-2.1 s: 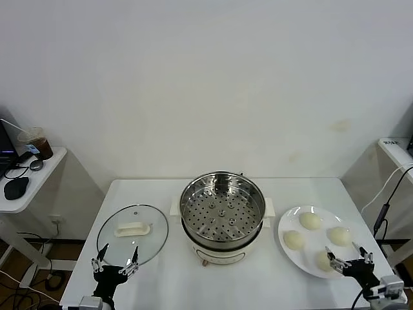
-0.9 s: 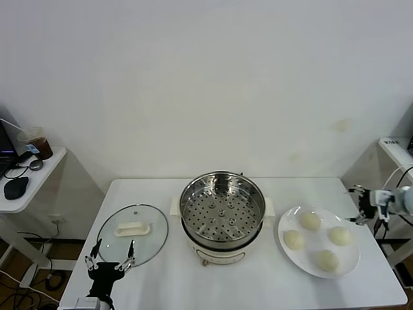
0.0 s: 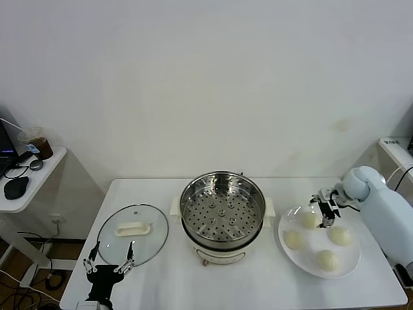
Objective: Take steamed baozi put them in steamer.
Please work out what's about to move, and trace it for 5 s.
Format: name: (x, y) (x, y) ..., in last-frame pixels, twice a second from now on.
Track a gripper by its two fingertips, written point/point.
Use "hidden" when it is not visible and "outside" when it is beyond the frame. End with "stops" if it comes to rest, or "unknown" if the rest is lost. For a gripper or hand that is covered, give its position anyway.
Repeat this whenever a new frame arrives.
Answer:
white baozi: (310, 221) (310, 221) (310, 220) (309, 213) (299, 198) (257, 167) (224, 170) (222, 180) (219, 189) stops
robot's left gripper: (99, 241)/(131, 242) (100, 242)/(131, 242) (101, 242)/(132, 243) (103, 241)/(134, 242) (101, 236)/(133, 236) (101, 234)/(132, 235) (99, 235)/(131, 234) (99, 235)/(131, 234) (100, 235)/(131, 234) (101, 236)/(132, 235) (104, 235)/(135, 235)
robot's right gripper: (309, 208)/(317, 229) (308, 210)/(314, 230) (307, 212)/(313, 230) (311, 212)/(314, 223) (288, 183)/(292, 194) (235, 159)/(243, 169) (216, 171)/(228, 177) (214, 185)/(226, 189) (212, 190)/(225, 194) (207, 186)/(228, 194) (220, 156)/(237, 173)

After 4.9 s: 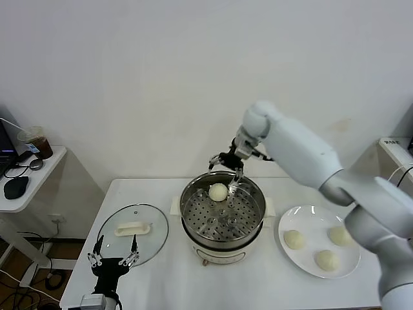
white baozi: (294, 240) (294, 240) (294, 240) (294, 240) (294, 240) (294, 240) (296, 235) (298, 230) (290, 205) (247, 188) (213, 196)
robot's right gripper: (213, 165)/(233, 179) (264, 145)/(272, 167) (301, 190)/(307, 214) (299, 217)/(306, 240) (293, 227)/(299, 249) (289, 229)/(295, 251) (290, 231)/(295, 249) (296, 223)/(300, 238) (283, 189)/(287, 205) (239, 180)/(244, 196) (207, 196)/(212, 211)

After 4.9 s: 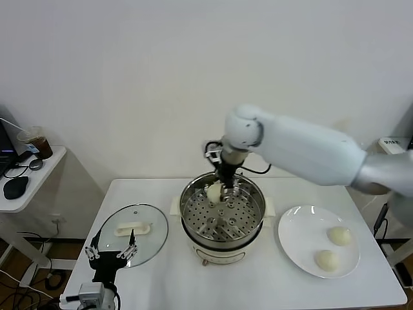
white baozi: (216, 192) (199, 208) (196, 211) stops
robot's left gripper: (100, 230)/(132, 229) (103, 230)/(134, 229) (104, 230)/(135, 229) (104, 230)/(135, 229) (102, 231)/(133, 231) (102, 234)/(133, 234) (104, 234)/(134, 233) (104, 234)/(135, 233) stops
robot's right gripper: (211, 192)/(216, 208) (198, 203)/(201, 219) (194, 201)/(199, 222) (229, 182)/(235, 205) (299, 194)/(308, 219) (326, 230)/(339, 255) (331, 242)/(344, 267) (328, 245)/(340, 269) (321, 248)/(333, 271) (320, 250)/(332, 273) (324, 254)/(330, 267)

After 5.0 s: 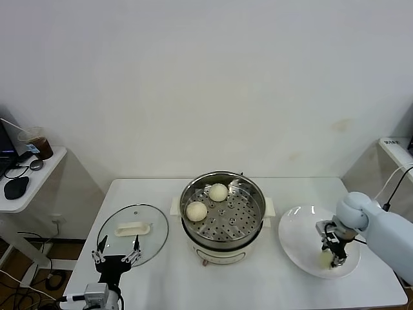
white baozi: (328, 259) (325, 241) (277, 183) (238, 188) (229, 210) (226, 222) (224, 232) stops
robot's left gripper: (107, 235)/(137, 235) (106, 233)/(136, 232) (100, 230)/(131, 229) (97, 229)/(129, 227) (98, 229)/(129, 227) (99, 230)/(131, 227) (99, 230)/(130, 228) (101, 229)/(132, 227) (101, 228)/(132, 226) (99, 232)/(131, 230) (98, 235)/(130, 233)
robot's right gripper: (324, 254)/(330, 267) (317, 232)/(323, 244) (262, 178)/(270, 189) (228, 193)/(241, 197) (218, 219)/(232, 219) (214, 233)/(228, 232) (213, 236)/(235, 234) (219, 205)/(245, 211) (270, 156)/(285, 178) (330, 188)/(339, 211) (346, 215)/(357, 237)

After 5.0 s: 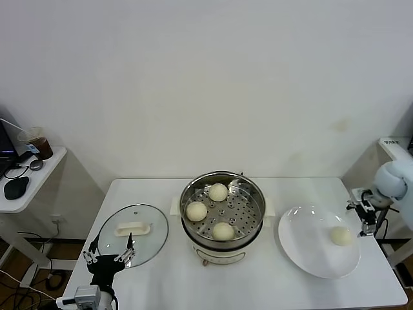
white baozi: (340, 236) (340, 236) (340, 236) (341, 235) (332, 221) (303, 197) (260, 179) (245, 188) (242, 196) (239, 205) (239, 206)
robot's right gripper: (346, 215)/(357, 237) (340, 222)/(350, 244) (336, 226)/(346, 247) (338, 228)/(345, 247) (337, 225)/(342, 238) (298, 187)/(301, 200) (255, 175)/(259, 189) (244, 188)/(248, 201) (239, 197)/(243, 210) (238, 197)/(244, 215) (241, 185)/(247, 207)

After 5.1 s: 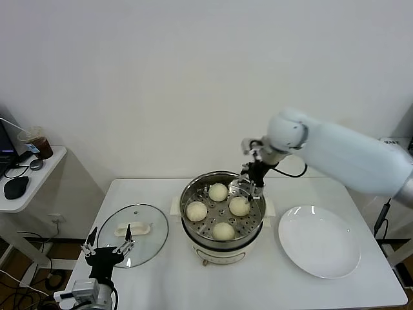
robot's left gripper: (96, 227)/(128, 225) (93, 223)/(125, 219) (92, 219)/(123, 216) (91, 206)/(119, 214) (118, 211)/(124, 224) (129, 217)/(131, 231) (126, 217)/(128, 232) (126, 213)/(128, 228) (126, 208)/(128, 223) (126, 205)/(129, 219) (126, 208)/(129, 217)
robot's right gripper: (240, 181)/(245, 203) (262, 137)/(253, 159) (326, 134)/(302, 140) (352, 186)/(328, 182) (358, 207)/(333, 200) (356, 212)/(332, 204) (354, 214)/(330, 206) (357, 217)/(333, 209) (357, 219)/(333, 210) (356, 220)/(332, 212) (354, 221)/(330, 213)

